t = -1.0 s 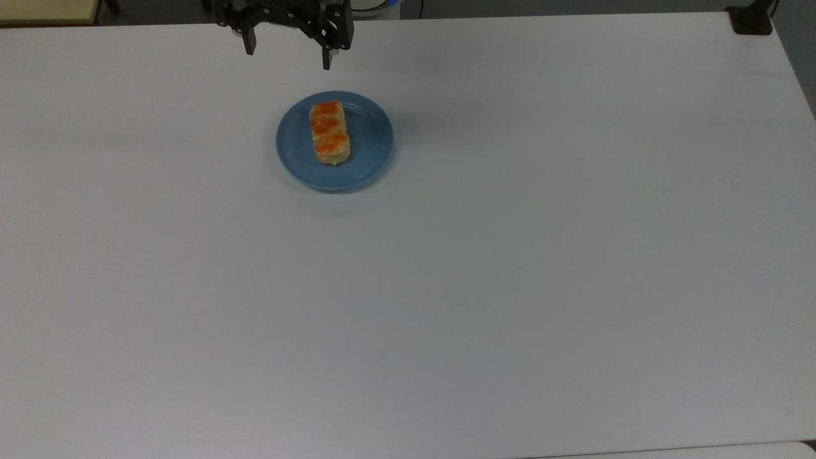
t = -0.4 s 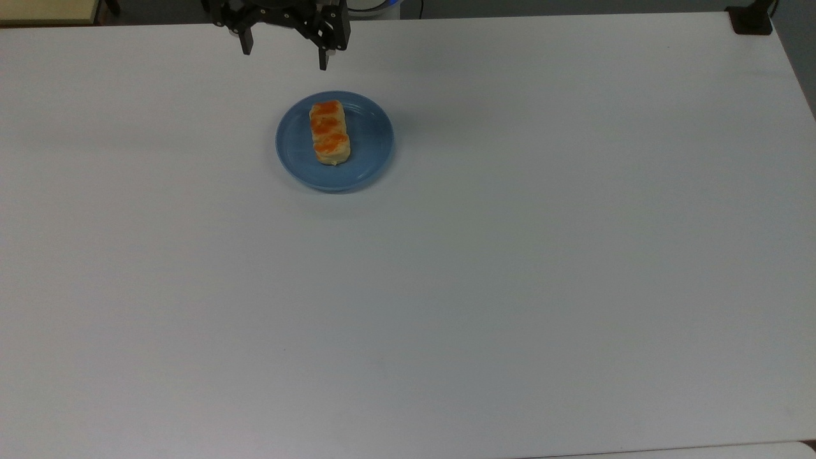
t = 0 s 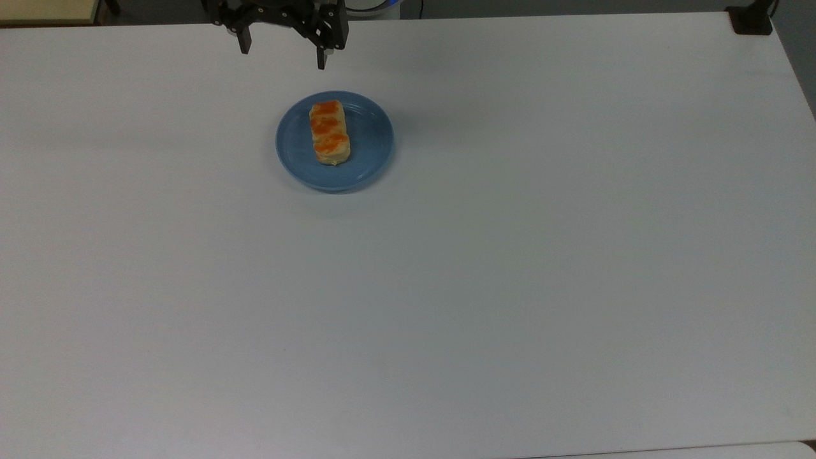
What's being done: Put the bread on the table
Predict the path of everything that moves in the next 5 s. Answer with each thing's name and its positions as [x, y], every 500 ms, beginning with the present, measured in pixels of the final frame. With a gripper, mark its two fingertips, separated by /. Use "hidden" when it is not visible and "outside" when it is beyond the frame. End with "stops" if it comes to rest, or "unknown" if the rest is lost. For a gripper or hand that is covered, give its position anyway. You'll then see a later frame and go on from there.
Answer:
golden bread loaf: [330, 133] [330, 133] [330, 133] [330, 133] [330, 133] [330, 133] [330, 133] [332, 132] [378, 138] [456, 175] [483, 210]
black two-finger gripper: [245, 52]/[321, 68] [242, 51]/[319, 66] [239, 52]/[317, 64] [244, 73]/[318, 80] [258, 110]/[325, 113] [278, 126]/[338, 125] [297, 134]/[350, 130] [314, 131]/[347, 129] [360, 137]/[394, 134] [436, 177]/[475, 173] [456, 216]/[507, 213]

